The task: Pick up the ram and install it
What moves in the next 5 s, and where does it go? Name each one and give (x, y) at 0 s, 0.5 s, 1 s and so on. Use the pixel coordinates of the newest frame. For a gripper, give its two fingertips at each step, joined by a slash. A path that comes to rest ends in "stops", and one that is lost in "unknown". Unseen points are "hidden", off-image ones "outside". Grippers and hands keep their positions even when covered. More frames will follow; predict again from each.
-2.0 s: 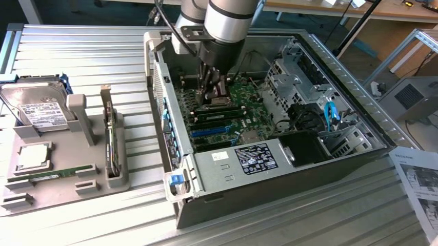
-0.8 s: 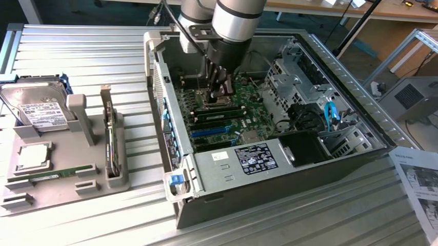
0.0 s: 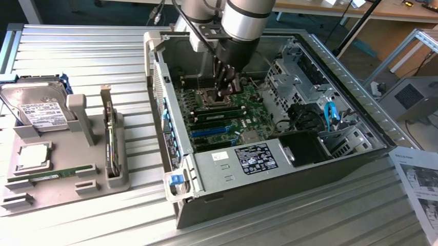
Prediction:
gripper: (219, 99)/(219, 100) (223, 99)/(223, 99) (226, 98)/(227, 98) (227, 98)/(227, 98) (227, 96)/(227, 96) (228, 93)/(228, 93) (229, 89)/(230, 90) (230, 87)/(230, 87) (231, 85)/(231, 85) stops

